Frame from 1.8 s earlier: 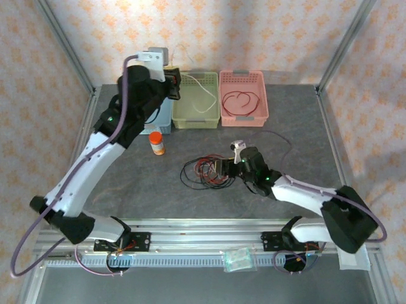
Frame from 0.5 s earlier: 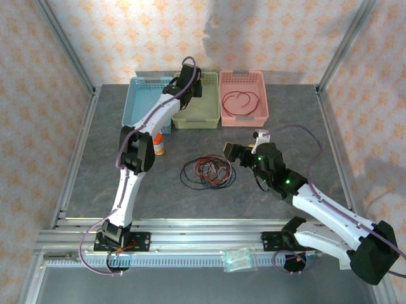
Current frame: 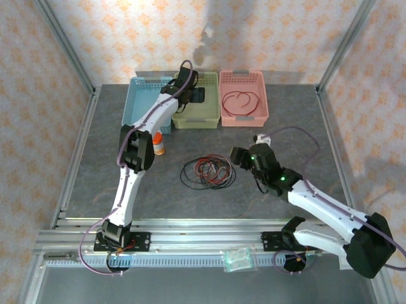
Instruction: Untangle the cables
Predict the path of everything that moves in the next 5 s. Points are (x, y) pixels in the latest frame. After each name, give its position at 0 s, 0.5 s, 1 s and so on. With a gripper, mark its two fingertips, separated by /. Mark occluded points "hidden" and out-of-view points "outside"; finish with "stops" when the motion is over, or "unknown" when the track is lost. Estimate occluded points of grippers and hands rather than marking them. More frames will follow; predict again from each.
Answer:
robot's left gripper: (181, 93)/(199, 94) (185, 100)/(206, 103) (187, 149)/(206, 152) (190, 164)/(209, 165) (193, 165)/(211, 166) (193, 165)/(211, 166) (194, 166)/(211, 167) (196, 169)/(212, 169) (196, 169)/(212, 170) (196, 170)/(212, 170) (197, 165)/(216, 165)
robot's right gripper: (236, 150)/(251, 153) (232, 161)/(240, 162) (230, 157)/(236, 158) (226, 157)/(231, 157) (225, 159)/(230, 159) (223, 160)/(230, 160) (225, 157)/(231, 157) (228, 166)/(233, 166) (229, 170)/(233, 170) (231, 170)/(231, 170) (230, 160)/(230, 160)

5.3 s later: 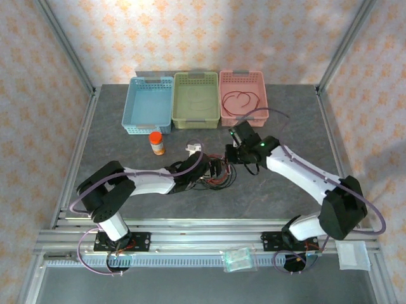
white cable: (217, 167) (218, 160) (221, 164) (220, 159) (219, 157) (218, 160) (218, 159) (219, 158) (222, 150) (225, 141) (255, 121)
robot's right gripper: (229, 156)/(229, 156) (229, 144)/(229, 144) (241, 121)/(241, 121) (245, 121)/(252, 121) (228, 146)/(238, 147) (215, 149)/(225, 150) (216, 152)/(221, 152) (220, 146)/(220, 146) (225, 130)/(225, 130) (234, 116)/(234, 116) (254, 99)/(254, 99)

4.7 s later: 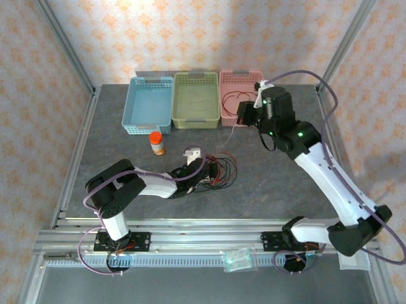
white cable: (226, 138) (274, 110) (249, 120) (217, 119) (206, 108) (194, 97) (196, 105) (198, 109) stops
robot's left gripper: (197, 168)/(213, 166) (197, 167)/(213, 166) (188, 157)/(208, 156) (154, 137)/(175, 133) (143, 131)/(162, 125) (149, 125)/(167, 118) (151, 130)/(169, 124) (166, 142)/(185, 139) (170, 161)/(189, 161) (170, 176)/(182, 176) (175, 175)/(184, 175)
robot's right gripper: (240, 106)/(240, 106) (264, 95)/(264, 95) (259, 96)/(259, 96) (221, 94)/(221, 94) (193, 69)/(193, 69) (195, 63)/(195, 63) (193, 78)/(200, 80) (204, 90)/(212, 91) (227, 127)/(233, 128) (220, 156)/(227, 156) (214, 160)/(221, 160)

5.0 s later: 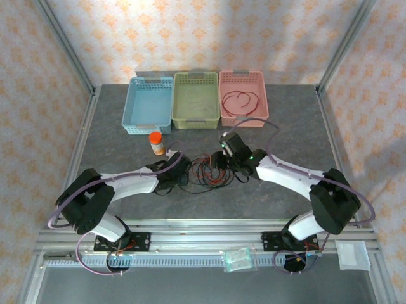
black cable: (202, 176) (202, 176) (203, 174) (202, 167) (201, 156) (199, 145) (188, 130) (169, 107) (156, 89) (154, 80) (144, 63)
robot's left gripper: (176, 175)/(184, 175) (176, 175)/(182, 175) (180, 174)/(180, 174) (184, 163)/(184, 163) (186, 148)/(186, 148) (183, 131)/(183, 131) (171, 111)/(171, 111) (144, 89)/(144, 89) (133, 75)/(133, 75) (134, 61)/(134, 61) (124, 41)/(124, 41)
robot's right gripper: (214, 160)/(221, 160) (211, 162)/(218, 162) (208, 163)/(215, 163) (198, 162)/(206, 163) (199, 163)/(206, 165) (208, 166)/(214, 168) (211, 169)/(217, 170) (212, 169)/(218, 171) (213, 169)/(220, 171) (211, 145)/(221, 147) (215, 139)/(227, 140)

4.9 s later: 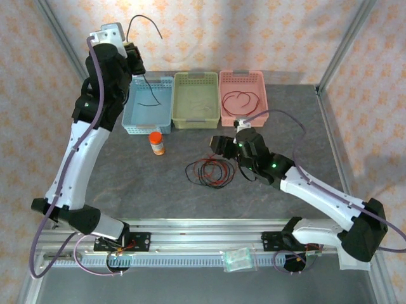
black cable: (143, 60) (147, 76) (150, 91) (153, 104) stops
robot's left gripper: (127, 45)/(127, 45) (127, 51)/(127, 51) (142, 88)/(142, 88) (138, 106)/(147, 103) (138, 94)/(156, 89) (167, 118)/(184, 117) (165, 161)/(179, 158) (170, 170)/(180, 166) (177, 174)/(185, 172) (180, 173)/(186, 172) (182, 172)/(187, 170)
robot's right gripper: (214, 139)/(226, 141) (218, 141)/(229, 143) (220, 145)/(231, 147) (221, 160)/(231, 161) (224, 168)/(235, 169) (215, 166)/(224, 167) (199, 165)/(209, 165) (198, 167)/(206, 167) (200, 168)/(205, 168) stops

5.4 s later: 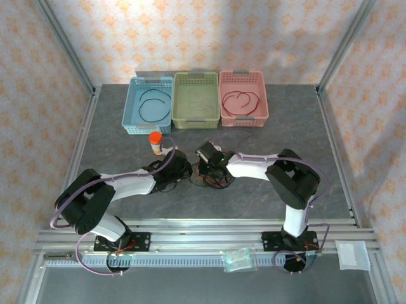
black cable: (211, 174) (212, 174) (212, 174) (211, 172) (210, 167) (209, 166) (209, 166) (210, 166) (210, 165) (209, 161) (209, 152)
robot's left gripper: (183, 169)/(189, 168) (184, 171)/(190, 169) (189, 170)/(192, 169) (189, 168)/(190, 168) (185, 151)/(186, 151) (188, 151)/(188, 151) (191, 153)/(191, 153) (192, 154)/(192, 154) (193, 158)/(198, 159) (195, 149)/(195, 149) (200, 128)/(200, 128)
robot's right gripper: (203, 170)/(206, 171) (204, 170)/(206, 171) (204, 170)/(206, 171) (204, 170)/(207, 171) (210, 153)/(221, 155) (213, 149)/(230, 147) (204, 160)/(218, 148) (203, 152)/(207, 147) (205, 147)/(205, 147) (204, 152)/(218, 142) (201, 156)/(216, 149)

